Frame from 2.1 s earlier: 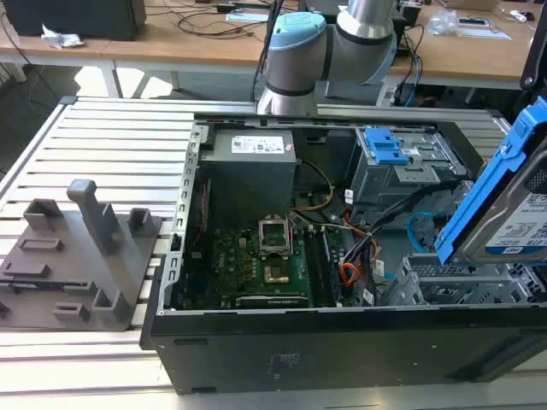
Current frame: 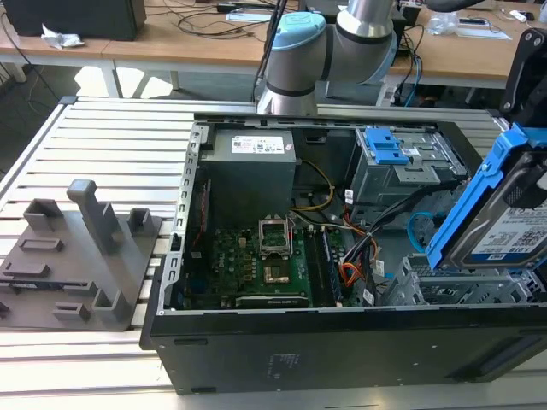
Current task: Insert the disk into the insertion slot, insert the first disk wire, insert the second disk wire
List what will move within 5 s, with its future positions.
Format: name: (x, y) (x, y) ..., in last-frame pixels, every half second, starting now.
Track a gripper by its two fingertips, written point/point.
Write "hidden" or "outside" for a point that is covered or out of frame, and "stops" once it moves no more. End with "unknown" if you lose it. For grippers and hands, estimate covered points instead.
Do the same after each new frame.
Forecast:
hard disk in blue caddy: (527, 202) (525, 205) (522, 207) (520, 209) (517, 212) (515, 215) (510, 219) (506, 214) (501, 216) (497, 220) (495, 222)
gripper: (499, 174)/(516, 197) (497, 177)/(514, 200) (495, 179)/(512, 202) (493, 182)/(510, 205) (491, 185)/(508, 208) (489, 189)/(505, 212) (485, 193)/(500, 216) (481, 187)/(495, 208) (476, 192)/(489, 213) (473, 196)/(486, 217) (471, 199)/(484, 220)

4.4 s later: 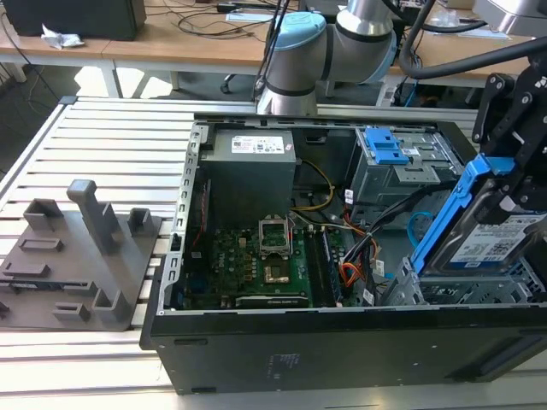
hard disk in blue caddy: (497, 220) (495, 222) (493, 224) (490, 227) (488, 229) (485, 231) (483, 234) (478, 241) (470, 253) (461, 266) (453, 278)
gripper: (473, 195)/(487, 216) (471, 198)/(484, 219) (469, 201)/(482, 222) (468, 203)/(481, 224) (467, 205)/(480, 226) (465, 209)/(477, 230) (462, 213)/(474, 234) (462, 214)/(474, 235) (461, 214)/(473, 235) (461, 213)/(474, 235) (459, 208)/(477, 240)

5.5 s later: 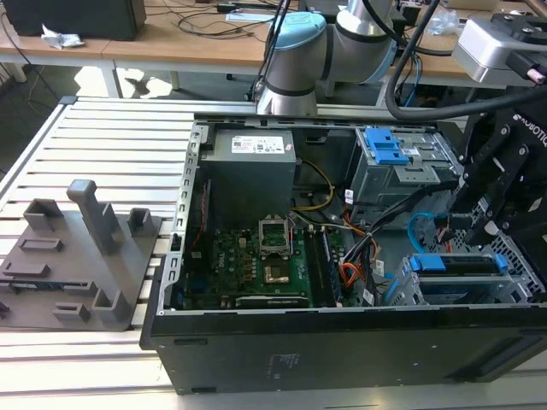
gripper: (459, 208)/(477, 239) (465, 222)/(469, 228) (467, 224)/(467, 225) (472, 224)/(472, 224) (489, 223)/(489, 224) (489, 226)/(489, 226) (487, 228)/(487, 229) (484, 232)/(485, 233) (484, 238)/(485, 239) (481, 244)/(481, 244) (480, 245)/(480, 246)

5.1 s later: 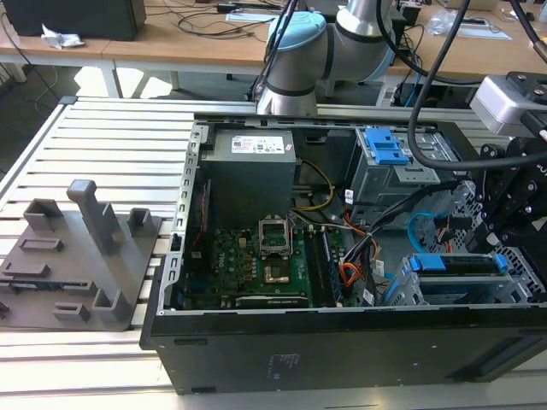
gripper: (480, 245)/(480, 245) (480, 245)/(480, 246) (480, 245)/(480, 246) (476, 236)/(486, 251) (481, 232)/(490, 247) (484, 218)/(493, 233) (475, 204)/(484, 218) (474, 203)/(483, 216) (472, 206)/(481, 219) (468, 207)/(476, 221) (461, 210)/(469, 223)

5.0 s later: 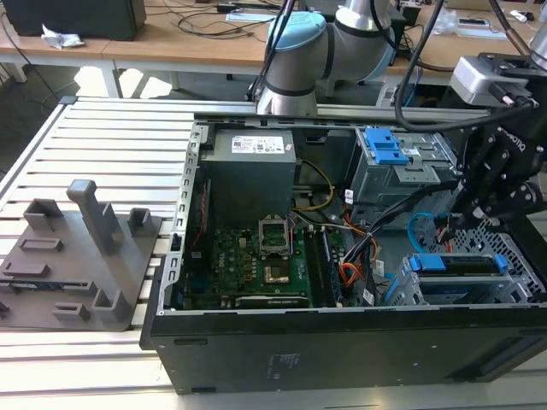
multicoloured power wire with black connector: (450, 225) (451, 226) (451, 226) (452, 227) (452, 227) (456, 230) (460, 235) (462, 242) (463, 244) stops
gripper: (461, 210)/(469, 223) (459, 214)/(467, 227) (459, 216)/(467, 229) (461, 220)/(464, 225) (461, 220)/(464, 225) (466, 220)/(469, 225) (470, 227)/(473, 232) (474, 234)/(478, 240) (475, 237)/(479, 242) (475, 240)/(478, 245) (474, 242)/(477, 248)

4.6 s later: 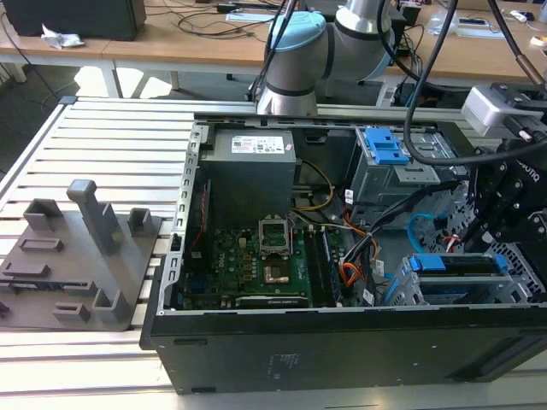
gripper: (475, 240)/(478, 245) (474, 243)/(477, 248) (475, 246)/(478, 252) (476, 247)/(479, 252) (476, 248)/(479, 253) (477, 250)/(480, 255) (478, 250)/(481, 255) (479, 250)/(482, 255) (478, 252)/(481, 257) stops

